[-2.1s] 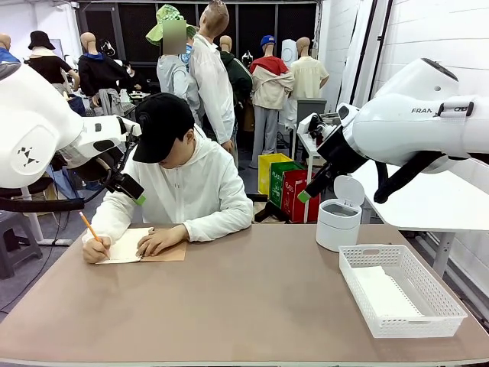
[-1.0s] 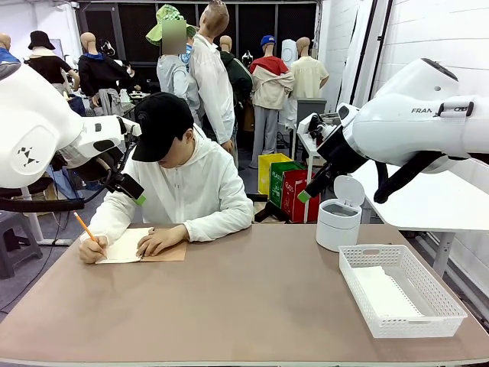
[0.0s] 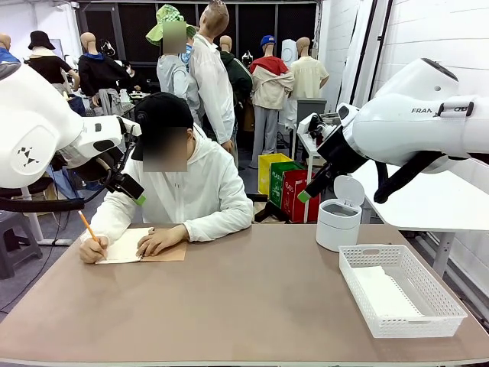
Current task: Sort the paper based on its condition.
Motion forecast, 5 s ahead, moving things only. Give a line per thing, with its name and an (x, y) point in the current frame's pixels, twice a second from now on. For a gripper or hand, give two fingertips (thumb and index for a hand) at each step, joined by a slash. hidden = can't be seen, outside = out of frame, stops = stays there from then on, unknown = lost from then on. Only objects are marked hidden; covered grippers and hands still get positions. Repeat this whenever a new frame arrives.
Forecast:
orange pencil: (92, 235) (92, 235) (91, 235) (90, 235) (90, 235) (89, 235) (85, 236) (85, 236) (84, 236) (87, 236) (106, 237)

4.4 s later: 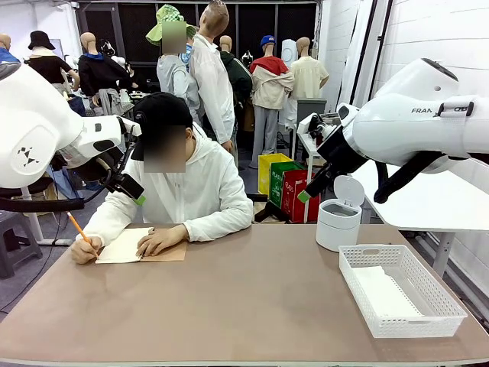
cream notebook paper sheet: (125, 245) (125, 245) (125, 245) (125, 245) (125, 245) (125, 245) (125, 244) (125, 243) (129, 240) (138, 231) (148, 221)
orange pencil: (83, 236) (102, 237) (121, 238) (147, 234) (197, 245) (208, 248) stops
hand on the left: (96, 247)/(97, 255) (105, 243)/(105, 250) (115, 239)/(112, 246) (132, 235)/(135, 240) (136, 249)/(133, 256) (137, 252)/(131, 259) (134, 246)/(131, 255) (134, 241)/(129, 255) (138, 240)/(134, 252) (154, 223)/(149, 234) (169, 209)/(164, 220)
hand on the right: (149, 232)/(138, 246) (148, 230)/(139, 244) (146, 228)/(141, 242) (148, 230)/(147, 237) (194, 239)/(199, 243) (206, 242)/(211, 245) (204, 242)/(212, 245) (157, 233)/(159, 247) (151, 244)/(144, 259) stops

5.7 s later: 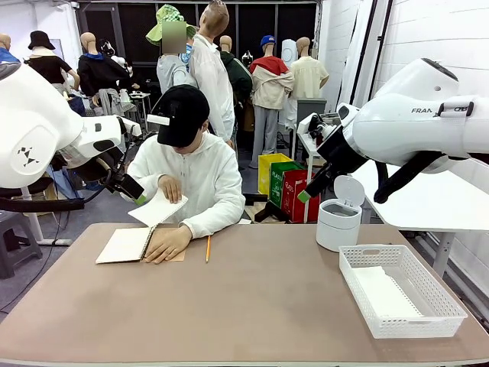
cream notebook paper sheet: (158, 207) (160, 207) (162, 207) (161, 204) (161, 201) (162, 200) (166, 206) (170, 213) (167, 210) (168, 202) (164, 202)
hand on the left: (179, 193)/(176, 203) (168, 193)/(171, 197) (164, 195)/(169, 198) (158, 193)/(162, 194) (151, 192)/(154, 195) (145, 196)/(147, 203) (153, 203)/(154, 212) (164, 209)/(166, 220) (163, 204)/(171, 224) (162, 196)/(179, 209) (156, 196)/(171, 203)
hand on the right: (151, 245)/(144, 259) (151, 245)/(144, 259) (151, 245)/(144, 259) (154, 228)/(148, 240) (160, 216)/(159, 223) (168, 213)/(174, 215) (169, 211)/(171, 215) (167, 208)/(164, 216) (164, 206)/(162, 216) (167, 193)/(159, 196) (163, 196)/(155, 202)

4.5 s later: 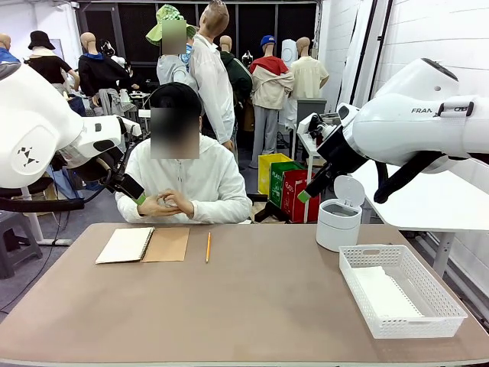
cream notebook paper sheet: (168, 202) (164, 202) (160, 203) (166, 209) (221, 247) (232, 281) stops
hand on the left: (162, 196)/(179, 209) (156, 196)/(171, 203) (151, 197)/(163, 196) (161, 195)/(167, 211) (157, 227)/(144, 233) (156, 229)/(148, 236) (153, 221)/(149, 230) (151, 214)/(150, 224) (150, 214)/(148, 224) (148, 212)/(146, 223) (146, 225)/(142, 230)
hand on the right: (167, 193)/(159, 196) (163, 196)/(155, 202) (160, 199)/(152, 207) (167, 207)/(160, 214) (216, 241)/(219, 253) (225, 275)/(237, 291) (225, 249)/(235, 259) (224, 222)/(233, 227) (224, 222)/(233, 227) (225, 223)/(233, 227) (211, 216)/(219, 220)
robot's right gripper: (315, 183)/(301, 199) (315, 183)/(301, 199) (315, 183)/(301, 199) (315, 183)/(301, 199) (315, 183)/(301, 199) (315, 183)/(301, 199) (315, 183)/(301, 199) (315, 183)/(301, 199) (314, 184)/(300, 200) (288, 200)/(273, 217) (272, 218)/(256, 236)

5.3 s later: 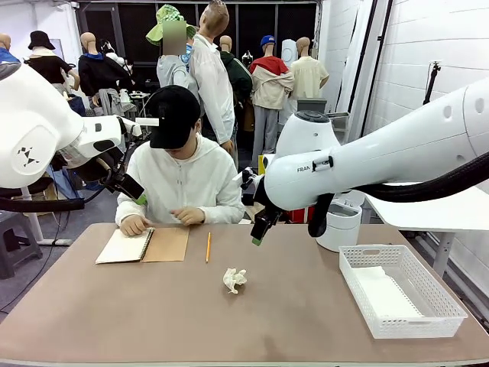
hand on the left: (151, 225)/(145, 230) (156, 224)/(152, 231) (158, 222)/(154, 226) (167, 214)/(165, 221) (166, 222)/(162, 226) outside outside outside outside outside outside
hand on the right: (171, 212)/(178, 218) (165, 219)/(164, 227) (164, 222)/(160, 229) (169, 213)/(165, 220) (176, 221)/(172, 225) outside outside outside outside outside outside
robot's right gripper: (272, 225)/(256, 243) (271, 225)/(256, 243) (261, 230)/(245, 247) (248, 246)/(233, 264) (242, 260)/(227, 277) (242, 264)/(226, 281) (242, 270)/(226, 286) (242, 273)/(227, 290) (240, 275)/(226, 290) (238, 278)/(228, 290) (236, 283)/(231, 289)

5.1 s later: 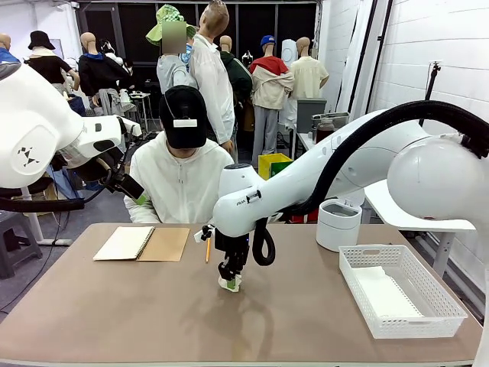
cream notebook paper sheet: (230, 281) (244, 249) (304, 206) (315, 204) (316, 202) (335, 198) (341, 199) (341, 200) (340, 201) (339, 203) hidden
robot's right gripper: (236, 282)/(231, 288) (259, 241)/(253, 247) (317, 206)/(310, 212) (322, 206)/(315, 211) (326, 202)/(319, 208) (343, 197)/(336, 203) (349, 196)/(342, 203) (350, 196)/(343, 203) (349, 200)/(343, 207) (348, 198)/(338, 207) (351, 193)/(333, 209)

